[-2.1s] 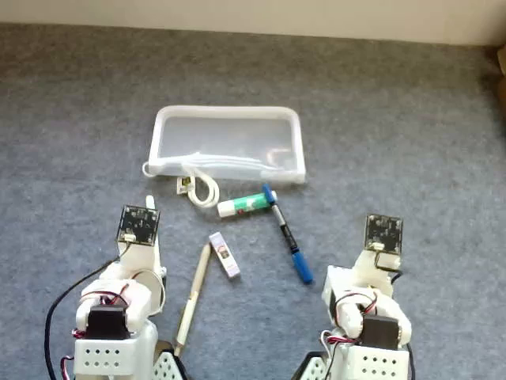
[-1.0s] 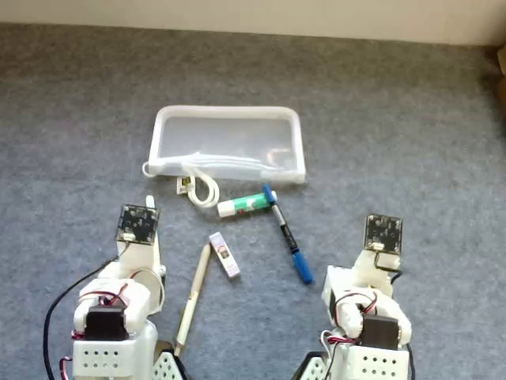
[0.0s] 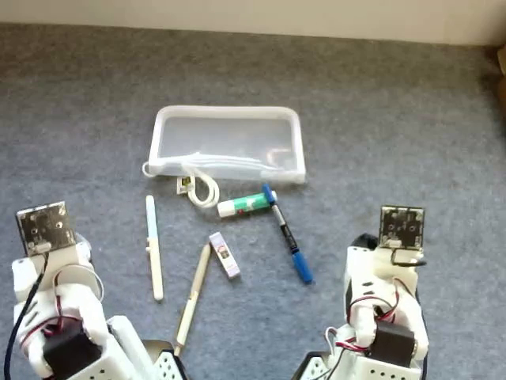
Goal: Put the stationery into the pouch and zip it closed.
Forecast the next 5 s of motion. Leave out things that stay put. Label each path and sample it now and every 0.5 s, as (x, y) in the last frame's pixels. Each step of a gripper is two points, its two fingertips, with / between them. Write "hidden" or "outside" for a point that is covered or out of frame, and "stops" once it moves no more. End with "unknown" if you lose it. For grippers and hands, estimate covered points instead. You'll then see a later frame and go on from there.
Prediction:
clear zipper pouch: (227, 144) (227, 144) (227, 144) (228, 143) (230, 142) (231, 142) (228, 136) (201, 112) (146, 98) (210, 106) (255, 162)
left gripper: (82, 247)/(79, 239) (110, 220)/(114, 208) (138, 193)/(150, 176) (153, 182)/(169, 163) (161, 182)/(177, 161) (168, 180)/(182, 161) (172, 169)/(176, 162) (172, 156)/(176, 151) (158, 134)/(164, 131) (182, 139)/(190, 141) (237, 205)/(247, 211)
right gripper: (364, 236)/(373, 237) (357, 248)/(365, 249) (349, 260)/(356, 260) (345, 264)/(353, 264) (345, 264)/(353, 264) (345, 264)/(353, 264) (345, 264)/(353, 264) (345, 264)/(353, 264) (345, 264)/(353, 264) (349, 262)/(357, 262) (365, 251)/(373, 253)

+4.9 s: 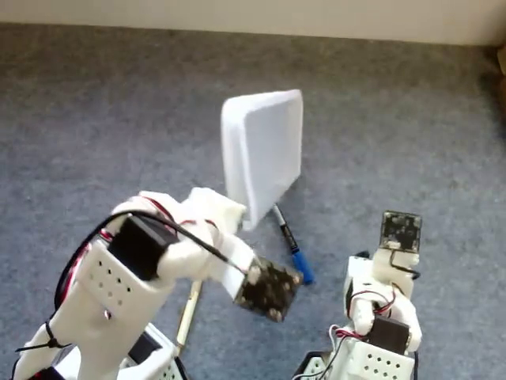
clear zipper pouch: (262, 154) (230, 191) (199, 227) (180, 248) (179, 247) (181, 246) (201, 244) (241, 242) stops
blue marker: (288, 234) (280, 248) (273, 262) (269, 270) stops
pastel blue and pink pen: hidden hidden hidden (138, 250) (135, 251) (136, 251) (145, 247) (163, 240) stops
left gripper: (236, 203)/(244, 208) (244, 211)/(262, 220) (253, 219)/(281, 233) (220, 227)/(254, 231) (139, 250)/(167, 230) (108, 292)/(127, 264) (127, 284)/(145, 259) (155, 215)/(174, 193) (147, 240)/(166, 263) (152, 242)/(171, 283) (157, 271)/(187, 279)
right gripper: (364, 253)/(372, 254) (368, 245)/(377, 247) (371, 237)/(382, 240) (369, 242)/(380, 243) (360, 256)/(368, 257) (353, 258)/(361, 259) (352, 257)/(361, 258) (352, 257)/(361, 258) (352, 257)/(361, 258) (352, 257)/(361, 258) (348, 251)/(357, 252)

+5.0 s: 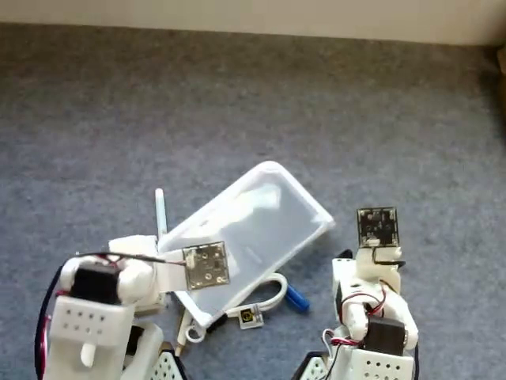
clear zipper pouch: (241, 242) (246, 238) (268, 230) (273, 219) (258, 193) (210, 146) (163, 150) (132, 161) (132, 168) stops
left gripper: (157, 271)/(187, 279) (183, 268)/(198, 292) (216, 268)/(217, 282) (222, 256)/(223, 269) (206, 238)/(209, 247) (159, 209)/(167, 213) (130, 222)/(133, 219) (101, 238)/(99, 225) (97, 255)/(94, 230) (92, 262)/(90, 235) (88, 259)/(89, 234)

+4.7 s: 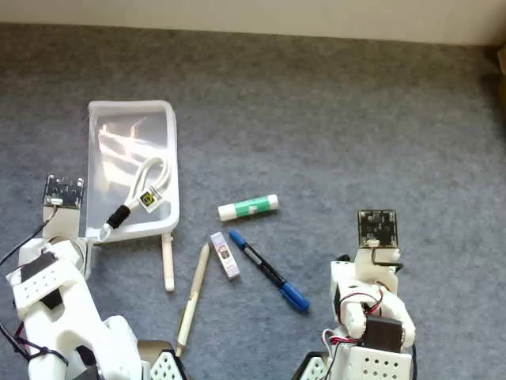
clear zipper pouch: (132, 169) (130, 164) (130, 162) (129, 161) (133, 155) (136, 151) (137, 150) (137, 150) (137, 150) (137, 151) (140, 154)
left gripper: (90, 263)/(89, 237) (87, 257)/(90, 232) (87, 253)/(93, 228) (88, 246)/(92, 227) (94, 233)/(96, 222) (97, 231)/(101, 215) (80, 228)/(80, 204) (49, 239)/(43, 216) (16, 264)/(3, 244) stops
right gripper: (345, 256)/(355, 256) (345, 256)/(355, 256) (345, 256)/(355, 256) (345, 256)/(355, 256) (345, 256)/(355, 256) (345, 256)/(355, 256) (341, 243)/(352, 243) (270, 220)/(280, 212) (156, 195)/(164, 177) (118, 202)/(133, 183) (123, 203)/(136, 190)

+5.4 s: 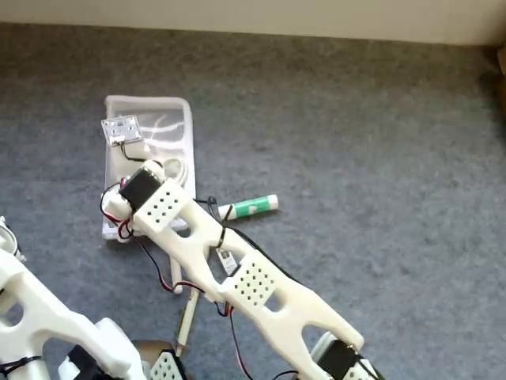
clear zipper pouch: (149, 166) (153, 164) (157, 161) (154, 144) (155, 138) (153, 131) (153, 131) (153, 128) (154, 127) (148, 129) (146, 126)
left gripper: (17, 268)/(5, 247) (29, 258)/(17, 235) (40, 249)/(30, 223) (89, 206)/(84, 178) (129, 188)/(129, 163) (127, 193)/(128, 169) (121, 189)/(123, 166) (120, 179)/(123, 162) (122, 172)/(123, 162) (115, 168)/(115, 160) (110, 165)/(109, 157)
right gripper: (137, 206)/(143, 199) (144, 194)/(149, 187) (150, 181)/(156, 176) (145, 141)/(150, 136) (142, 131)/(147, 127) (139, 128)/(145, 123) (139, 128)/(145, 124) (141, 130)/(147, 125) (145, 133)/(150, 128) (169, 124)/(174, 120) (201, 110)/(207, 106)

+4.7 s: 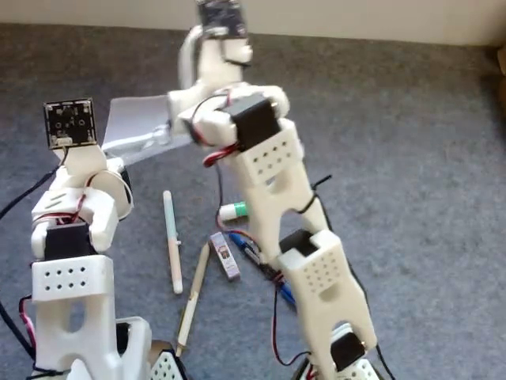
clear zipper pouch: (147, 127) (145, 125) (147, 126) (150, 126) (155, 126) (160, 127) (150, 120) (133, 135) (134, 131) (125, 134) (115, 136)
left gripper: (115, 165)/(115, 158) (107, 164)/(106, 157) (103, 161)/(102, 154) (105, 162)/(103, 155) (114, 166)/(113, 159) (123, 170)/(122, 163) (117, 162)/(115, 155) (95, 156)/(92, 149) (97, 154)/(95, 146) (89, 158)/(86, 152) (81, 163)/(77, 157)
right gripper: (182, 113)/(187, 108) (214, 108)/(220, 104) (224, 107)/(229, 103) (226, 104)/(232, 99) (218, 98)/(223, 93) (210, 91)/(215, 86) (223, 85)/(229, 80) (283, 78)/(300, 62) (297, 138)/(318, 119) (275, 176)/(292, 155) (253, 214)/(266, 192)

